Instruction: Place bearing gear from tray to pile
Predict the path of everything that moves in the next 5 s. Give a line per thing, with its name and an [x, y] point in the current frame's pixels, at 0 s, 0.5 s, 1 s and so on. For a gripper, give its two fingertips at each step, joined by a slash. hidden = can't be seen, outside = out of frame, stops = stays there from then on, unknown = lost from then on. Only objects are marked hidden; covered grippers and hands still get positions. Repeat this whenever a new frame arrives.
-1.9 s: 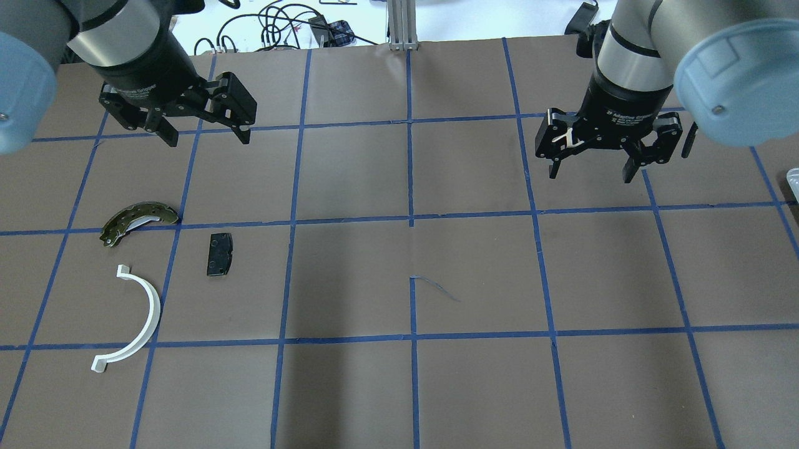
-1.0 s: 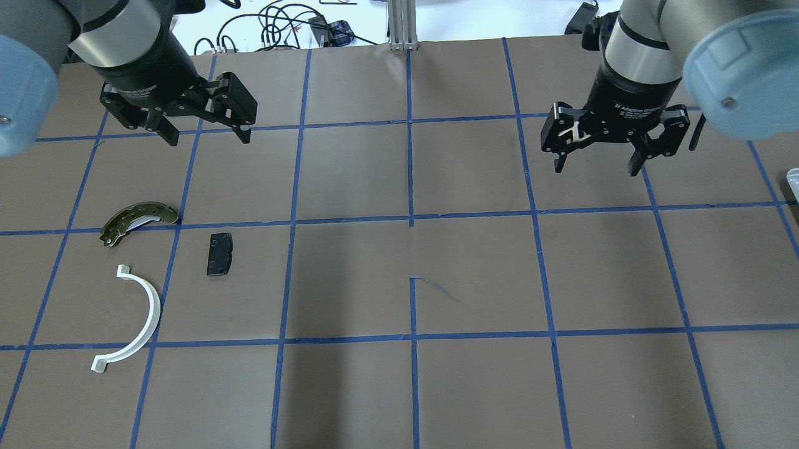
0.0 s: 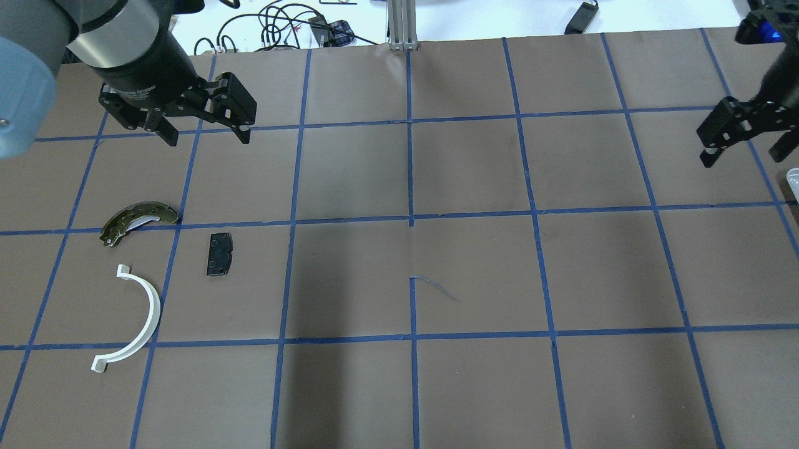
robot's right gripper: [712, 163]/[778, 158] outside outside outside outside outside outside outside outside outside outside

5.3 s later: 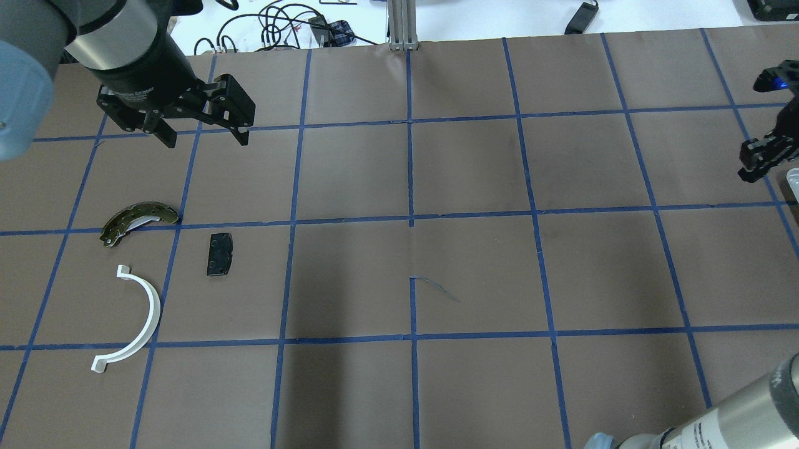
small black bearing gear: [748, 176] [635, 182] [523, 188] [441, 206] [411, 226] [399, 237] stops
robot's left gripper: [178, 142]/[244, 139] [178, 142]/[244, 139] [177, 142]/[243, 139] [176, 142]/[242, 139] [176, 142]/[243, 139] [176, 142]/[242, 139] [181, 146]/[246, 143] [207, 169]/[268, 164] [290, 196]/[342, 191] [351, 237]/[397, 237] [372, 247]/[415, 247]
robot's right gripper: [748, 176]/[759, 174] [634, 159]/[646, 158] [513, 173]/[525, 174] [434, 205]/[446, 206] [403, 228]/[414, 229] [392, 227]/[419, 231] [429, 193]/[474, 199] [530, 170]/[575, 175] [654, 185]/[699, 184] [765, 212]/outside outside

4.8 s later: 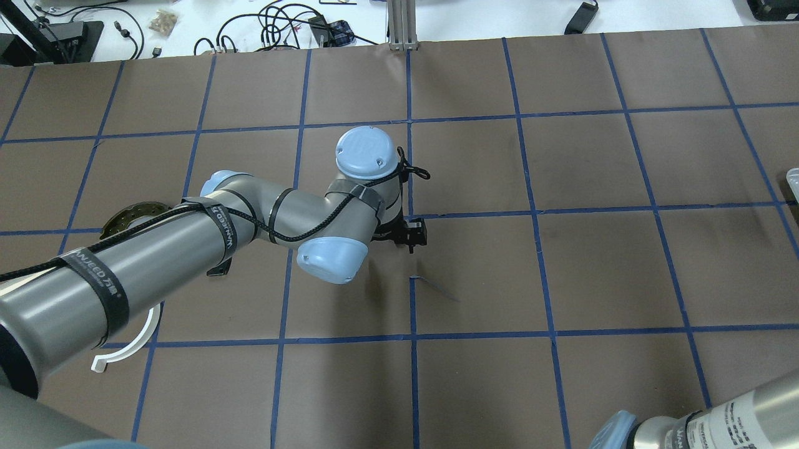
small black bearing gear: [398, 238] [398, 238] [398, 238] [398, 238] [351, 221] [271, 236] [187, 255] [180, 273] [190, 279] stops
small black bearing gear: hidden hidden hidden hidden hidden hidden hidden hidden hidden [665, 168] [557, 168]
robot's left gripper: [366, 247]/[410, 248] [376, 243]/[418, 243] [379, 240]/[417, 240] [392, 238]/[403, 238] [352, 222]/[364, 222] [260, 230]/[272, 230] [187, 258]/[198, 258] [176, 274]/[189, 274] [161, 266]/[200, 266] [170, 241]/[217, 244] [154, 213]/[211, 213]
robot's right gripper: outside outside outside outside outside outside outside outside outside [666, 170]/[677, 170] [554, 169]/[566, 170]

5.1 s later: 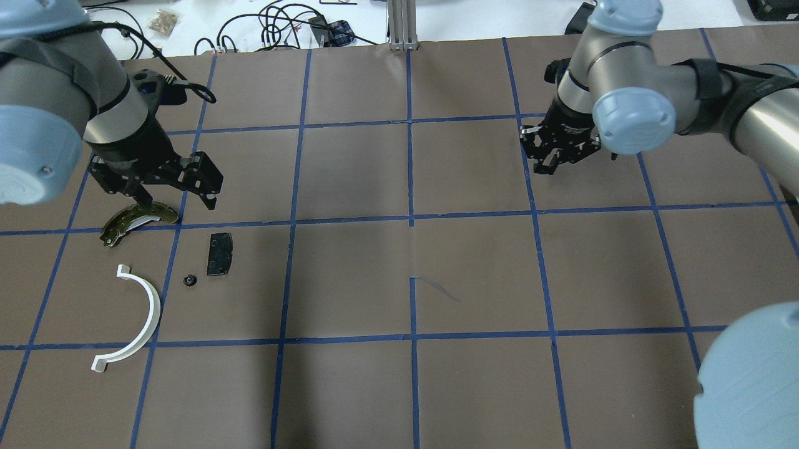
small black bearing gear: [543, 168] [468, 191] [409, 219] [388, 231] [388, 231] [388, 231] [388, 231] [388, 231] [383, 226] [367, 210] [340, 199]
robot's left gripper: [154, 207]/[213, 207] [188, 183]/[253, 186] [191, 186]/[257, 191] [192, 188]/[258, 193] [205, 191]/[267, 194] [282, 202]/[333, 205] [351, 219]/[396, 222] [372, 228]/[413, 232] [381, 230]/[406, 232] [387, 224]/[398, 225] [334, 196]/[346, 195]
robot's right gripper: [542, 170]/[553, 171] [462, 191]/[472, 194] [403, 220]/[413, 224] [377, 222]/[401, 231] [404, 188]/[447, 203] [496, 161]/[545, 172] [555, 164]/[616, 175] [566, 163]/[631, 175] [558, 158]/[623, 167] [559, 165]/[626, 171] [564, 164]/[631, 170]

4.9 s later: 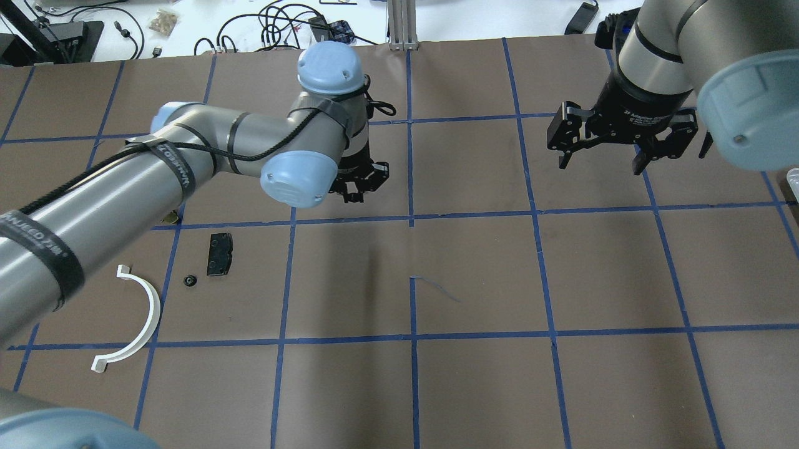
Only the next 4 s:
small black bearing gear: [353, 197] [262, 210] [190, 239] [185, 245] [191, 260] [194, 268] stops
robot's left gripper: [347, 198]/[358, 198] [258, 210]/[270, 209] [180, 242]/[192, 243] [183, 247]/[194, 248] [179, 248]/[200, 250] [163, 240]/[207, 244] [181, 200]/[231, 204] [201, 138]/[264, 140] [203, 140]/[267, 142]

